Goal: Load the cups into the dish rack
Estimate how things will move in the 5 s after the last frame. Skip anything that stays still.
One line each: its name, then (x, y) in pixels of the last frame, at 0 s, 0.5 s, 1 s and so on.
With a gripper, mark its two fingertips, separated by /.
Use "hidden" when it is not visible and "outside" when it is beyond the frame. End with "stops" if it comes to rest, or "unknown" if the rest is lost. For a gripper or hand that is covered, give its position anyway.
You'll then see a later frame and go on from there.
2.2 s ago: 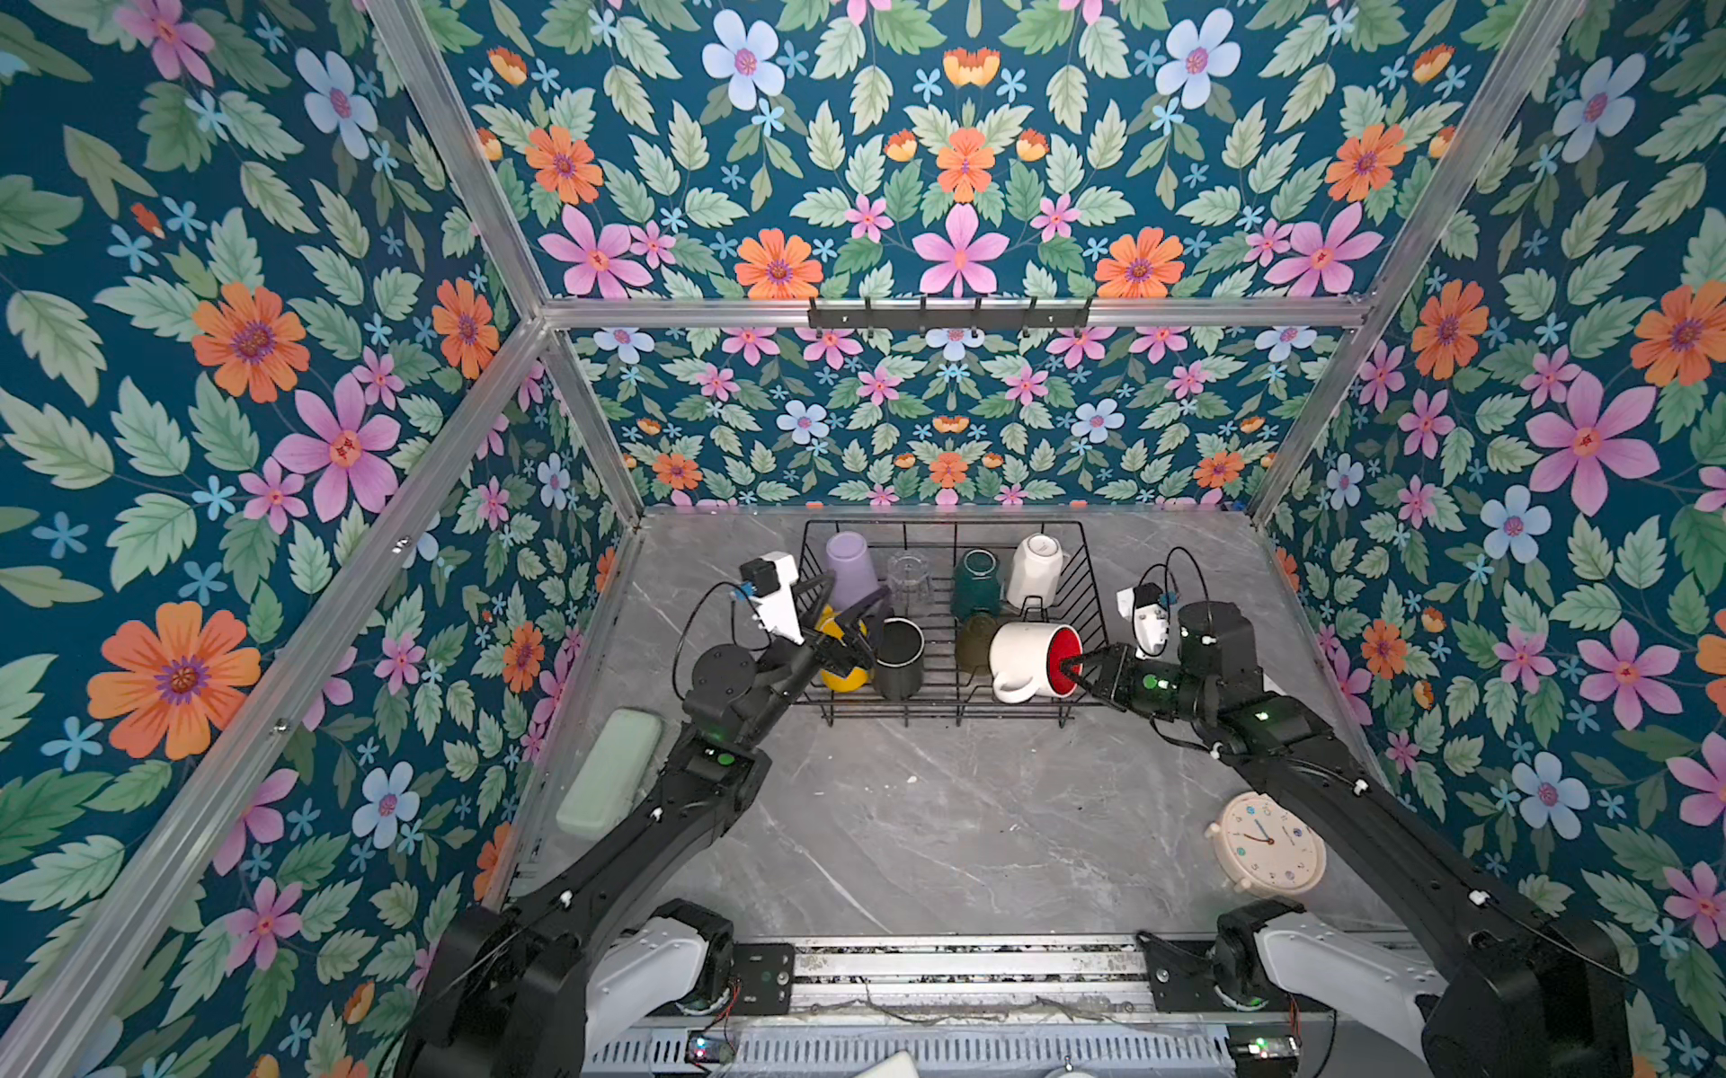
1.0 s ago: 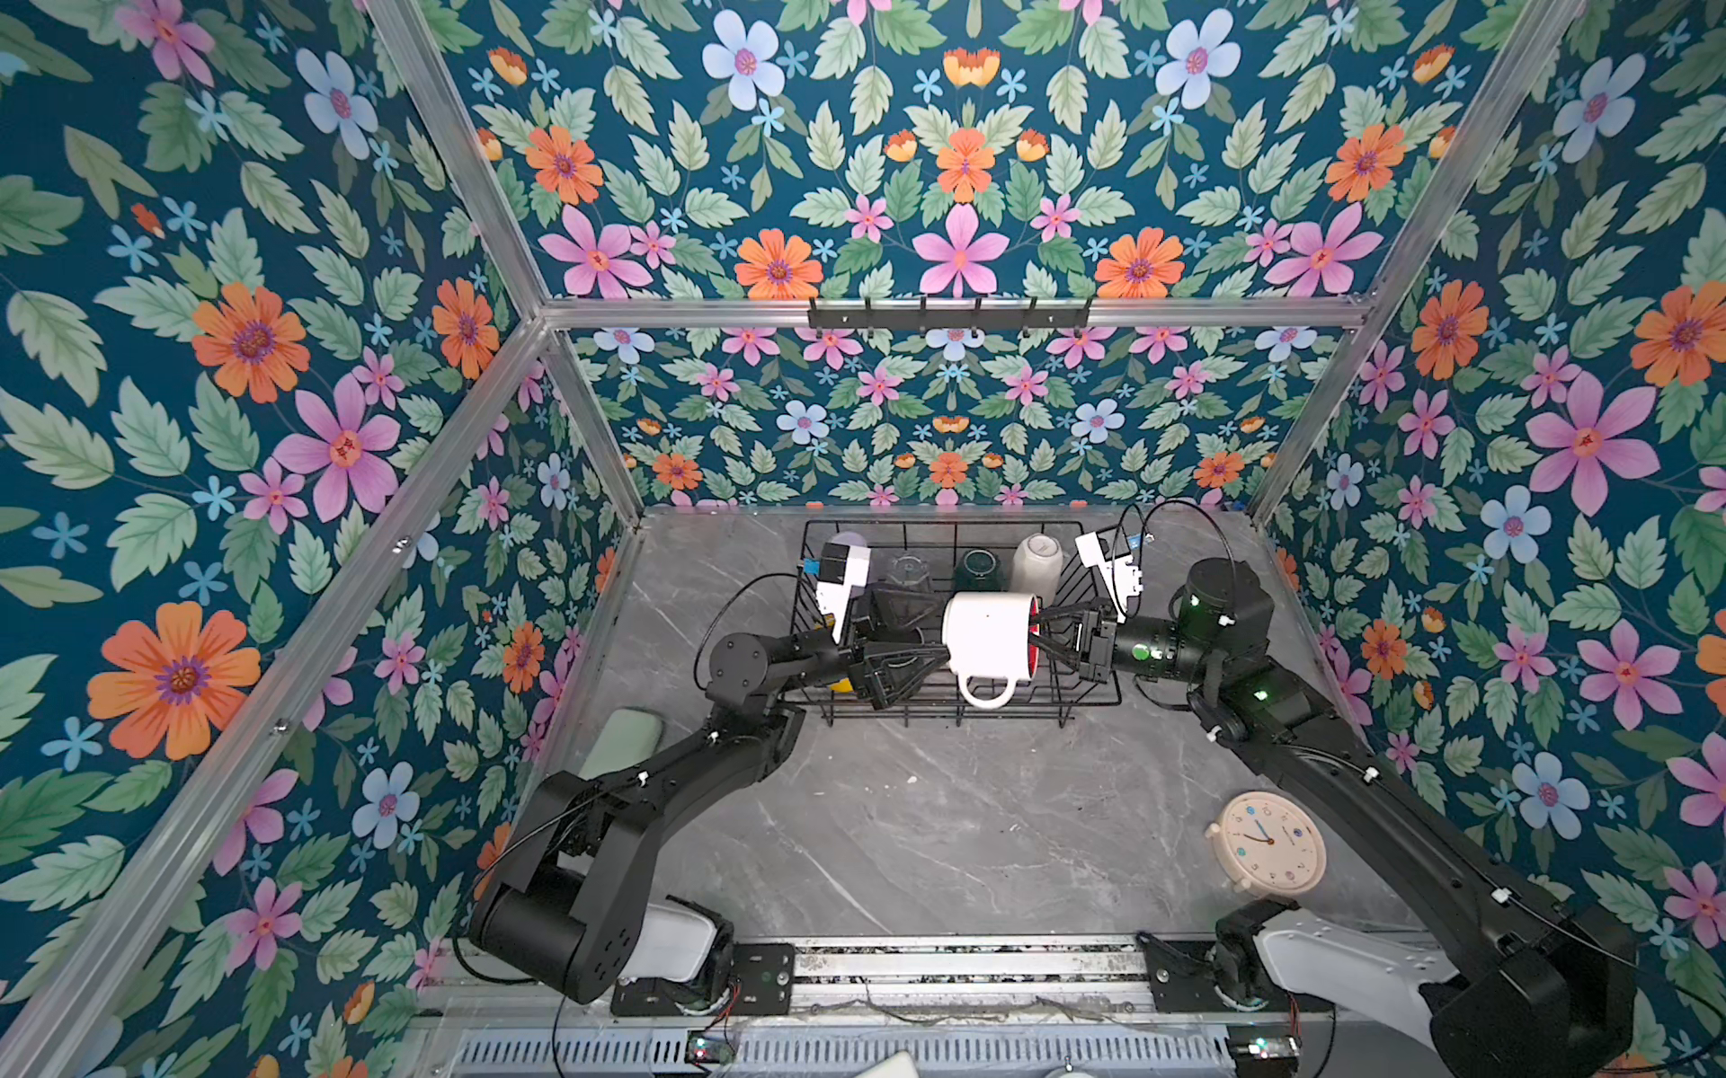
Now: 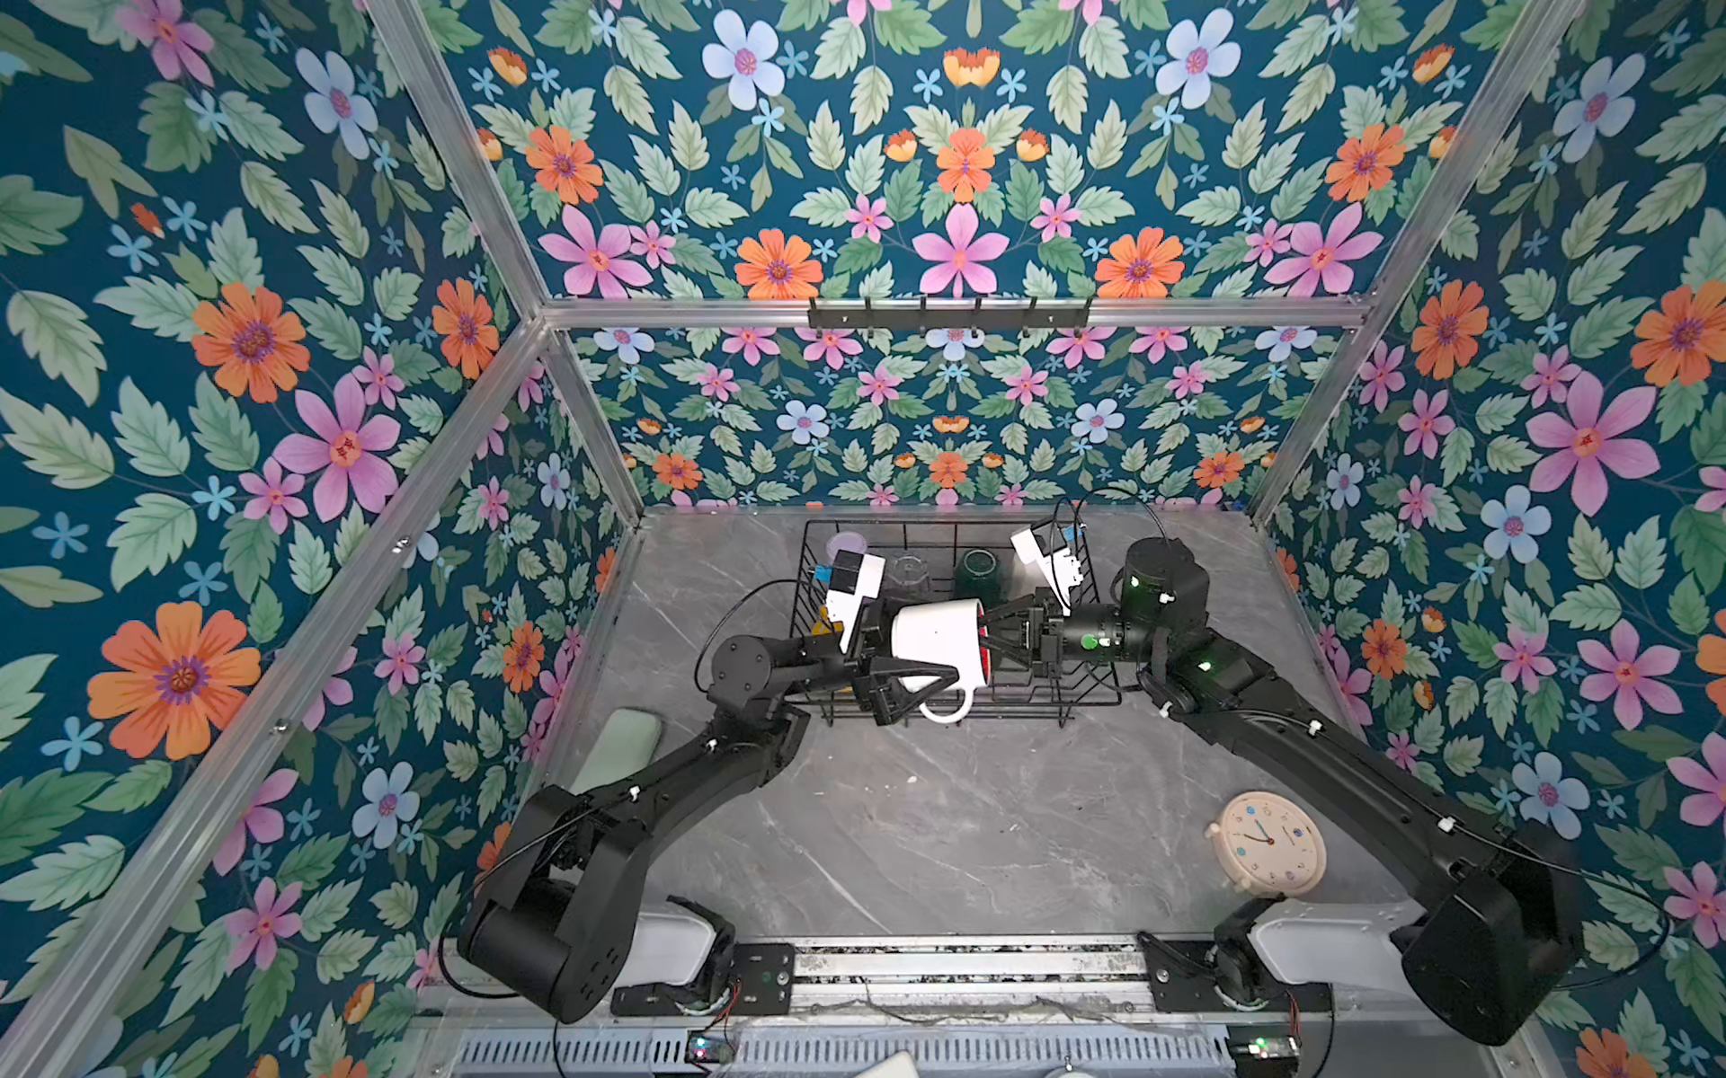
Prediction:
white mug with red interior: (938, 652) (928, 649) (928, 647) (943, 640) (967, 627) (1003, 596) (1017, 607) (1023, 622) (1025, 636) stops
robot's left gripper: (958, 613)/(956, 670) (958, 617)/(956, 667) (957, 612)/(958, 661) (957, 603)/(969, 655) (974, 589)/(996, 632) (993, 578)/(1034, 609) (1012, 590)/(1055, 620) (1015, 607)/(1057, 639) (1022, 619)/(1063, 652) stops
robot's right gripper: (962, 627)/(963, 626) (950, 627)/(950, 625) (950, 628)/(954, 617) (1021, 618)/(1049, 612) (1040, 612)/(1070, 615) (1095, 623)/(1135, 641) (1111, 636)/(1152, 656) (1113, 651)/(1155, 671) stops

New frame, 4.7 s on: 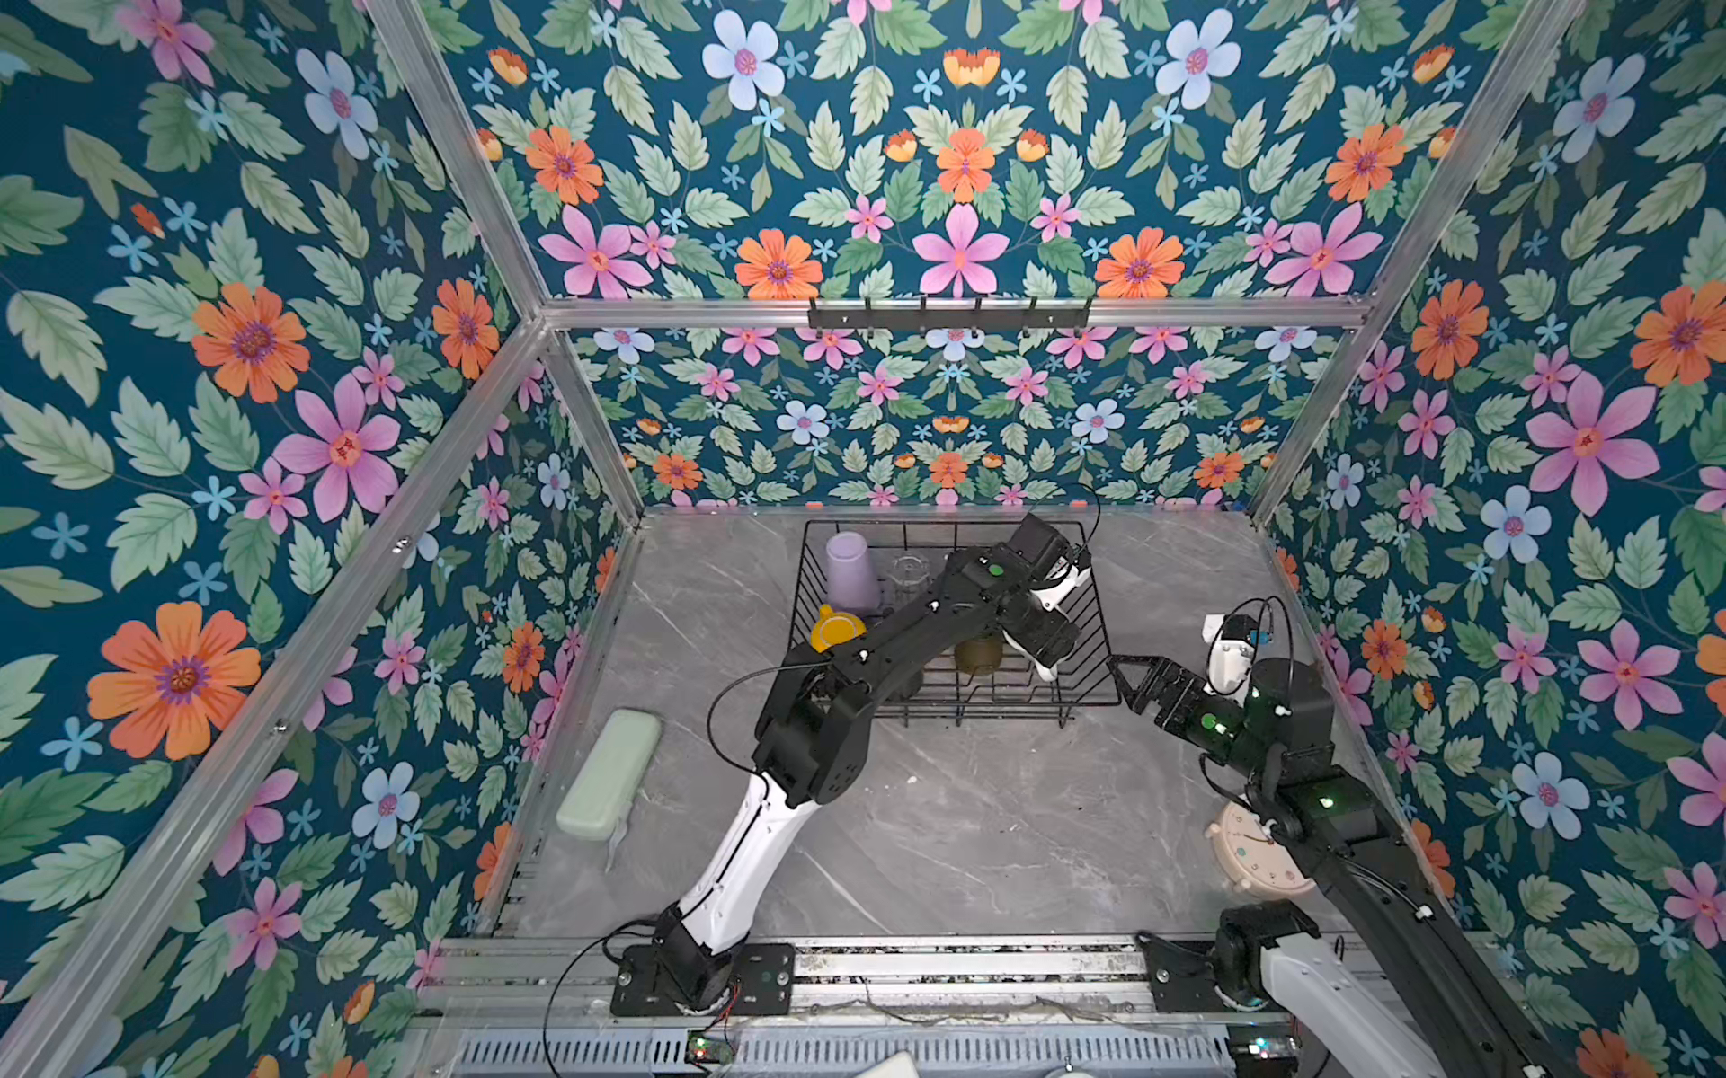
robot's left gripper: (1028, 617)/(1068, 653) (1017, 614)/(1054, 655) (1022, 618)/(1050, 666) (1028, 622)/(1052, 672) (1027, 621)/(1052, 671) (1029, 616)/(1059, 671) (1020, 599)/(1056, 653) (846, 555)/(913, 584) (677, 667)/(751, 658) (676, 676)/(744, 665) (665, 660)/(733, 645)
robot's right gripper: (1110, 660)/(1151, 683) (1111, 659)/(1151, 683) (1110, 659)/(1150, 683) (1111, 659)/(1150, 683) (1110, 660)/(1150, 684) (1110, 660)/(1150, 684) (1114, 655)/(1155, 678) (1125, 639)/(1180, 657) (1155, 667)/(1223, 683) stops

